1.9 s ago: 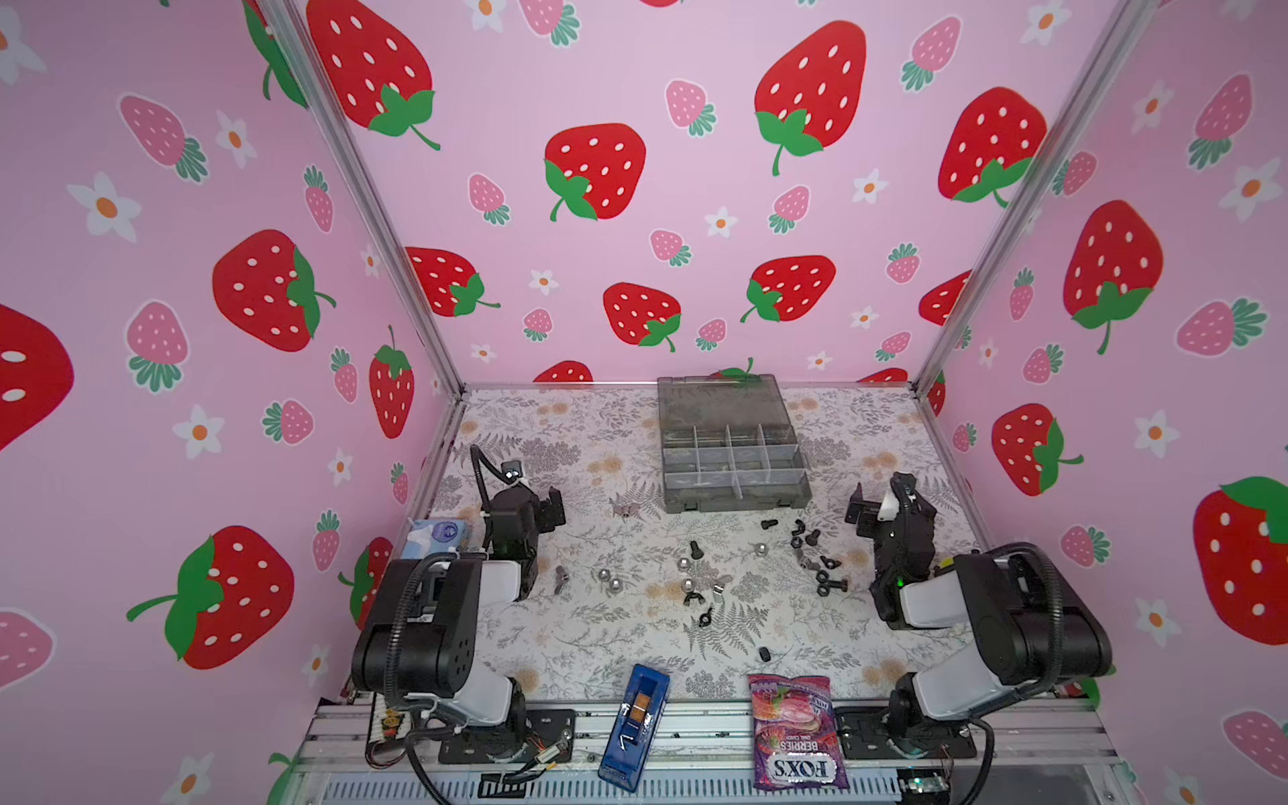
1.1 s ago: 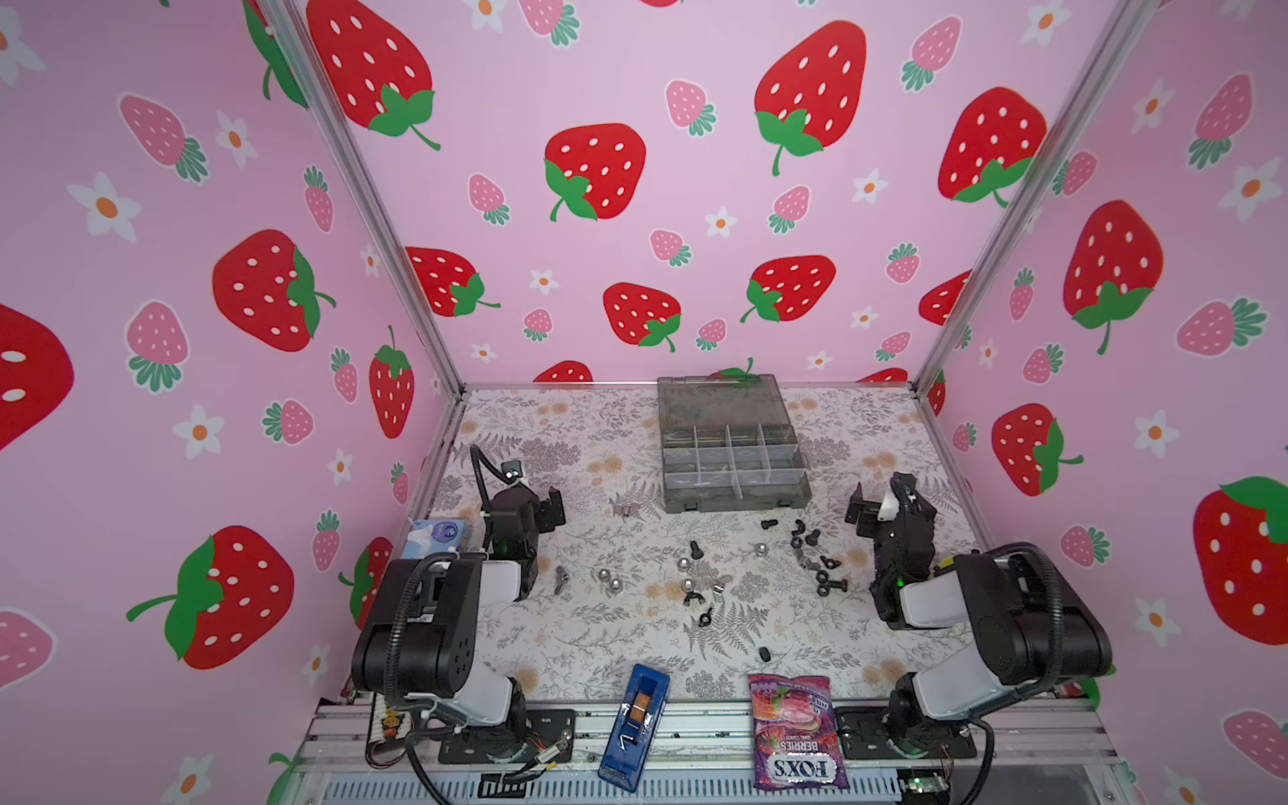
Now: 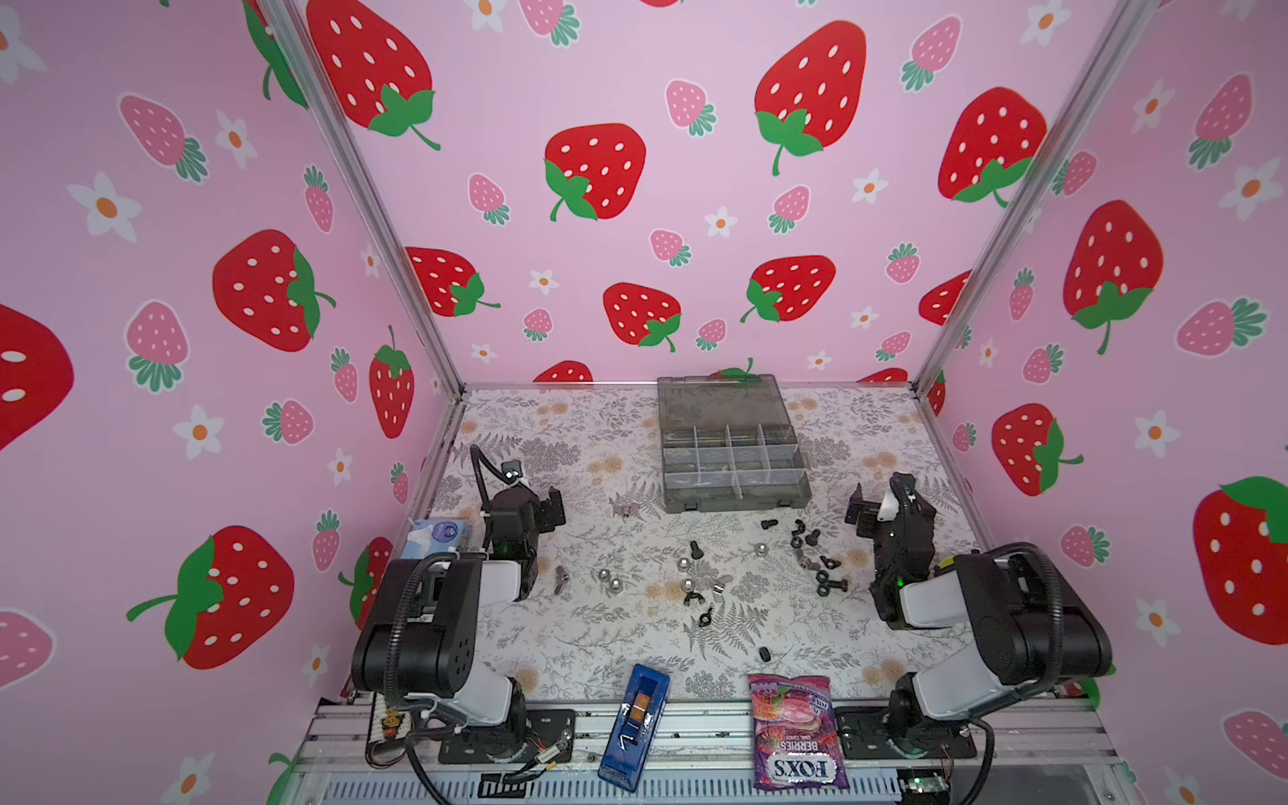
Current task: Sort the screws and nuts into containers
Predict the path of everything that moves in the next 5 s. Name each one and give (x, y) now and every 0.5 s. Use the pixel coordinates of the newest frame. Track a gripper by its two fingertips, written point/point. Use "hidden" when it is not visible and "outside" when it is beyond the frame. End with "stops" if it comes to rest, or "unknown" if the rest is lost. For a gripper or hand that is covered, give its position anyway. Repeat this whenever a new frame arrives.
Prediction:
robot's left gripper: (506, 497)/(553, 490) (495, 487)/(544, 478) (549, 498)/(596, 486) (599, 488)/(645, 492) (613, 500)/(645, 518) (611, 502)/(632, 518) (617, 497)/(633, 509) (619, 503)/(632, 511) (622, 509)/(628, 513) (621, 506)/(628, 510) (664, 485)/(671, 488)
robot's right gripper: (859, 486)/(911, 494) (876, 462)/(931, 474) (872, 459)/(924, 479) stops

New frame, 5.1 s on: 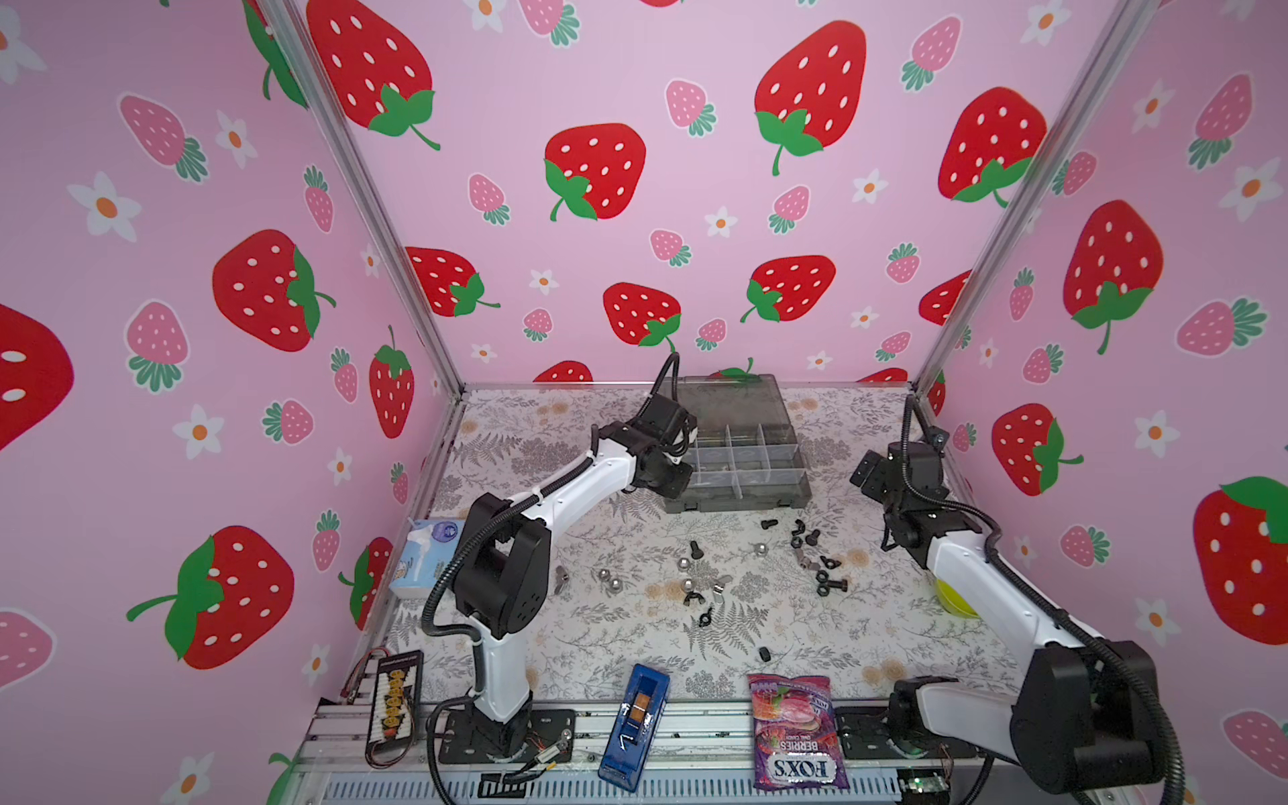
robot's left gripper: (674, 482)/(682, 485) (710, 482)/(717, 485) (714, 483)/(725, 489) (709, 484)/(728, 495) (633, 482)/(682, 489) (566, 521)/(616, 509) (555, 527)/(605, 512) (544, 530)/(593, 511) (540, 534)/(588, 513) (532, 539)/(579, 514) (522, 542)/(569, 515)
robot's right gripper: (868, 461)/(917, 486) (865, 462)/(914, 487) (843, 473)/(892, 493) (808, 490)/(853, 502) (755, 538)/(789, 539) (722, 595)/(749, 591) (708, 593)/(733, 589) (704, 587)/(723, 583) (708, 591)/(724, 587) (711, 593)/(719, 591) (717, 536)/(725, 535)

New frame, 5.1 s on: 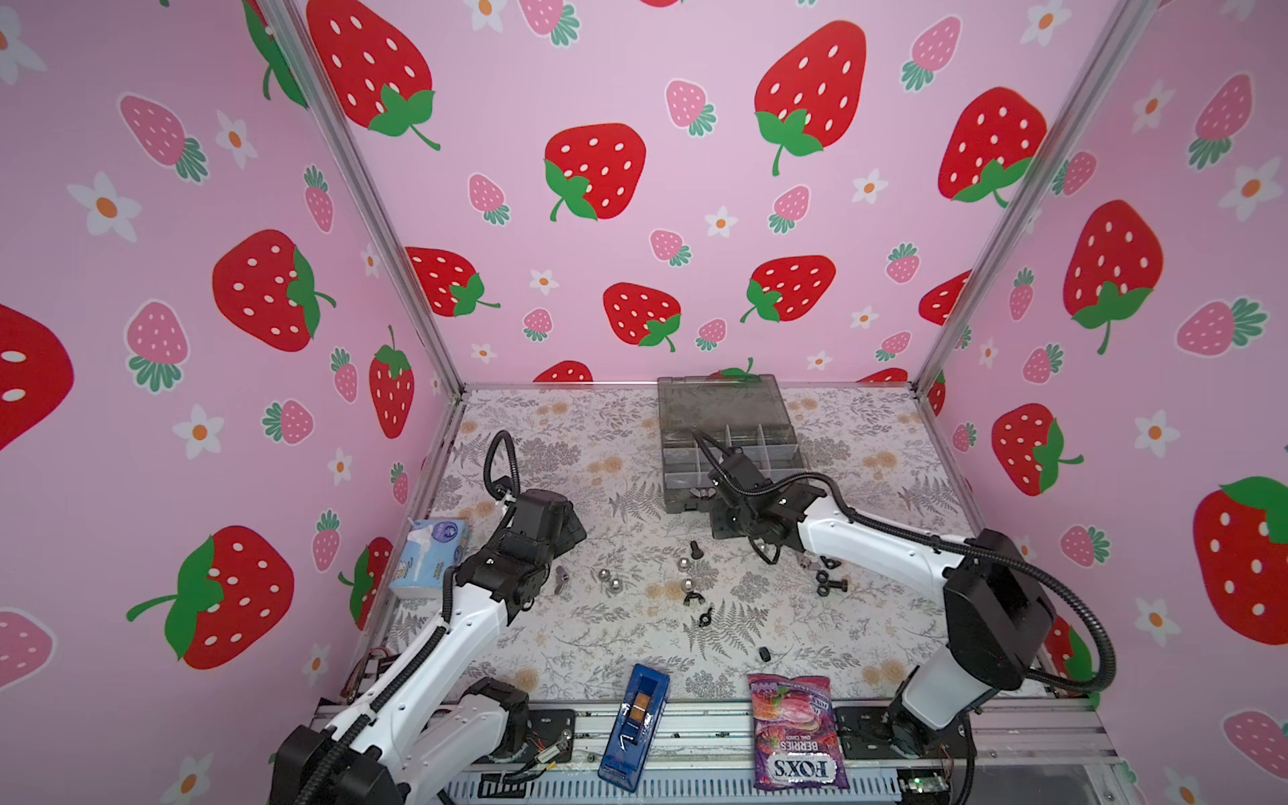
robot's left gripper: (520, 541)/(567, 515) (516, 547)/(564, 520) (513, 548)/(559, 520) (512, 561)/(559, 533) (522, 576)/(567, 553) (541, 587)/(572, 573) (548, 582)/(570, 572) (555, 576)/(572, 567) (560, 577)/(576, 567) (560, 586)/(576, 575) (559, 584)/(571, 576)
robot's right gripper: (720, 514)/(728, 513) (711, 473)/(719, 473) (714, 482)/(722, 481) (714, 486)/(721, 485) (709, 486)/(725, 483) (718, 458)/(751, 456) (727, 459)/(773, 458) stops

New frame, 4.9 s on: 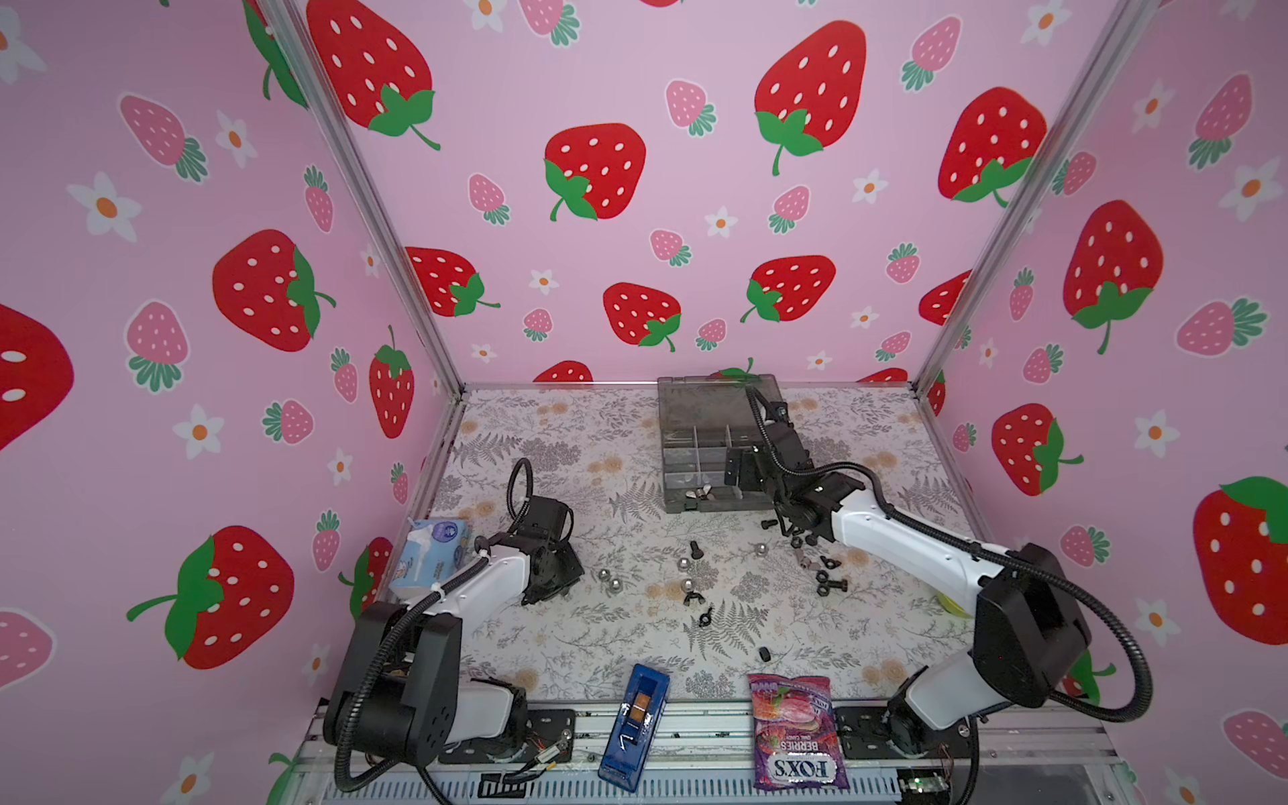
robot's left gripper: (559, 584)/(572, 577) (559, 578)/(568, 573) (561, 572)/(570, 568) (629, 496)/(638, 494) (681, 474)/(689, 474) (686, 481)/(694, 482) (684, 480)/(701, 483) (666, 468)/(702, 471) (606, 487)/(657, 483) (572, 522)/(624, 511) (555, 529)/(606, 513)
robot's right gripper: (731, 454)/(781, 455) (733, 454)/(783, 456) (737, 449)/(787, 453) (750, 452)/(800, 460) (783, 461)/(833, 476) (809, 470)/(857, 493) (812, 477)/(860, 501) (809, 484)/(855, 505) (798, 514)/(837, 525) (783, 543)/(819, 545) (778, 554)/(812, 555)

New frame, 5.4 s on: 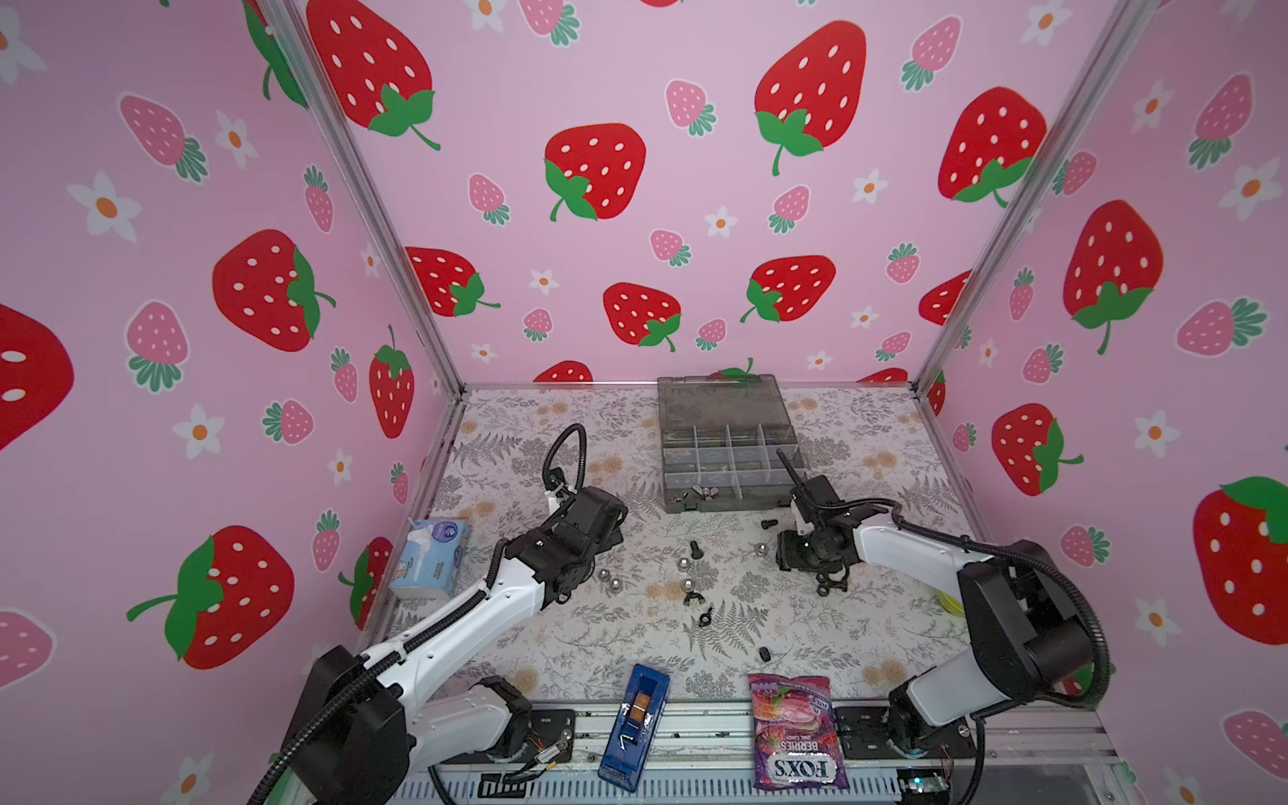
robot's left gripper: (552, 533)/(602, 515) (548, 535)/(598, 516) (544, 538)/(594, 518) (531, 544)/(579, 519) (525, 545)/(573, 518) (524, 550)/(572, 523) (524, 552)/(572, 526) (523, 554)/(571, 529) (526, 555)/(575, 531) (539, 555)/(588, 532) (547, 555)/(594, 533)
robot's right gripper: (777, 560)/(805, 562) (782, 561)/(802, 563) (791, 561)/(800, 562) (777, 556)/(786, 556) (738, 485)/(746, 485) (712, 479)/(720, 478) (713, 487)/(721, 485) (709, 487)/(725, 483) (717, 469)/(739, 466) (729, 519)/(759, 517) (746, 540)/(782, 542)

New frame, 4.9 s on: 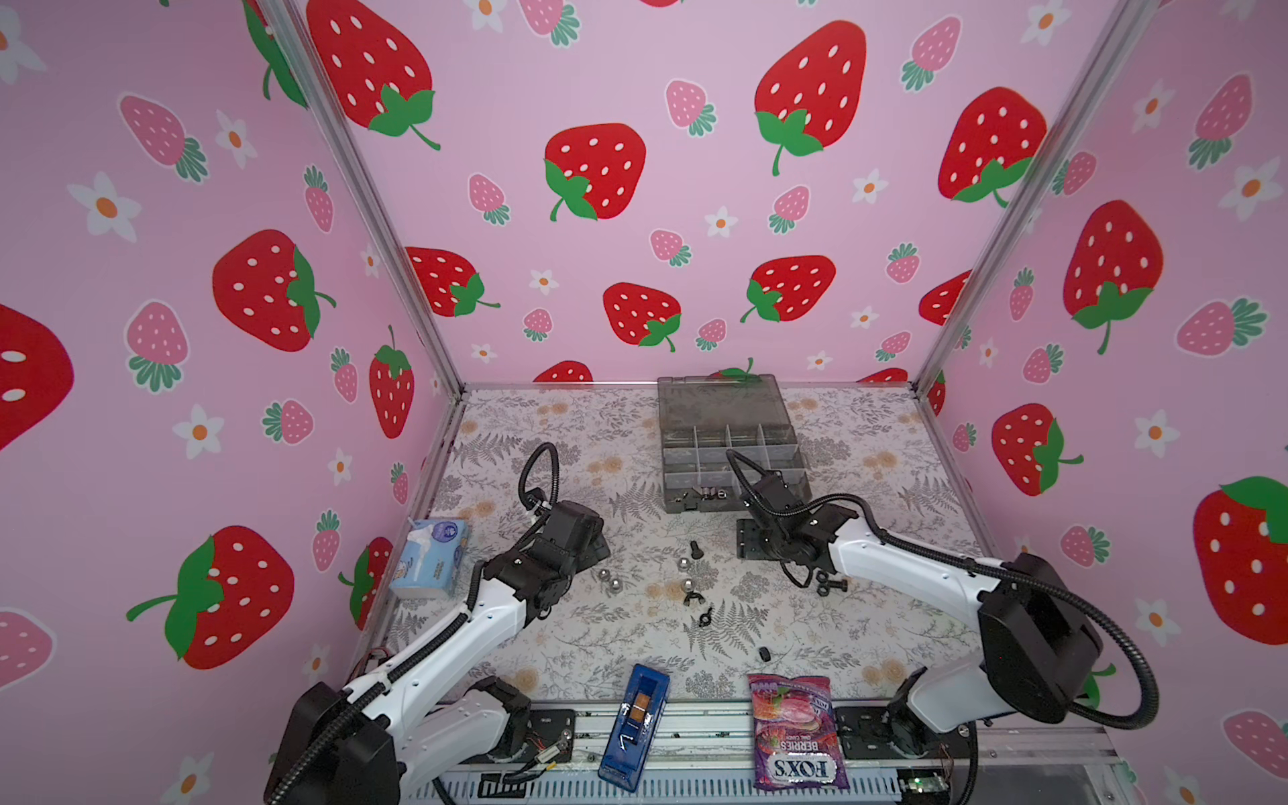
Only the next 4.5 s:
robot's right gripper: (740, 539)/(776, 540) (796, 554)/(828, 562) (831, 575)/(861, 591) (831, 577)/(858, 596) (832, 579)/(849, 590) (828, 572)/(844, 580) (823, 578)/(847, 589) (826, 584)/(840, 591) (828, 584)/(834, 587) (826, 545)/(832, 548)

